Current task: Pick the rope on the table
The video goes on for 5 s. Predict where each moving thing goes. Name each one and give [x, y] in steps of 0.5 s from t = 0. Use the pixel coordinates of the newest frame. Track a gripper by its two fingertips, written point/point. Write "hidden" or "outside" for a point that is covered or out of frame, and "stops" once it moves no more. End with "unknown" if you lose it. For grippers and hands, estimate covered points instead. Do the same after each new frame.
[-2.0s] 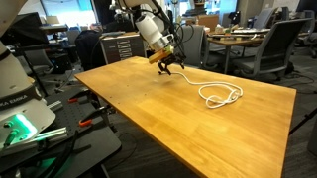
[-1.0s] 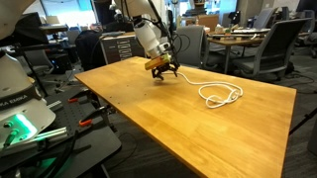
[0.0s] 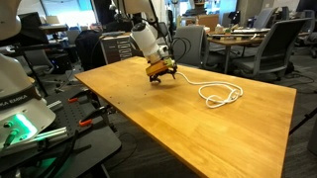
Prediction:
gripper: [174, 79]/[161, 84] [174, 78]/[162, 84] [175, 72]/[161, 78] [177, 63]/[162, 71] [173, 68]/[158, 76] [159, 84]/[143, 91] [159, 86]/[143, 92] [175, 62]/[158, 72] [177, 58]/[160, 67] [180, 62]/[164, 70] [182, 65]/[166, 71]

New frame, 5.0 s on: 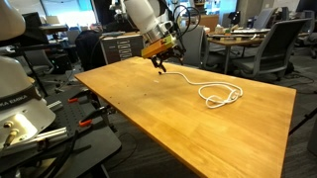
gripper: [182, 65]/[166, 71] [182, 52]/[166, 56] [200, 5]/[182, 18] outside/[184, 7] [181, 54]/[167, 54] [173, 64]/[162, 61] [160, 63]/[153, 61] [160, 69]/[156, 63] [169, 72]/[163, 66] [161, 70]/[159, 66] [160, 78]/[163, 73]

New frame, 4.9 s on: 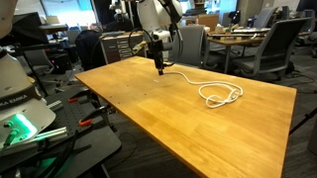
white rope: [212, 91] [212, 91] [212, 91] [212, 91] [212, 91] [210, 89] [203, 84] [197, 79] [188, 73] [178, 66] [173, 63]
gripper: [162, 76]/[163, 70] [161, 79]/[166, 73] [165, 70]/[169, 62] [157, 73]/[158, 66] [160, 76]/[158, 74] [163, 75]/[162, 75] [165, 66]/[165, 65] [158, 29]/[158, 29] outside outside outside

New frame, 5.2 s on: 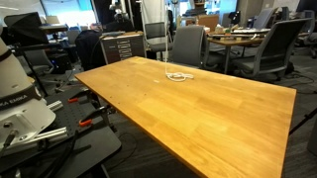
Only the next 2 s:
white rope: [173, 63] [174, 65] [176, 72] stops
gripper: outside outside [185, 4]/[179, 6] [171, 40]/[162, 39] [167, 49]/[157, 46]

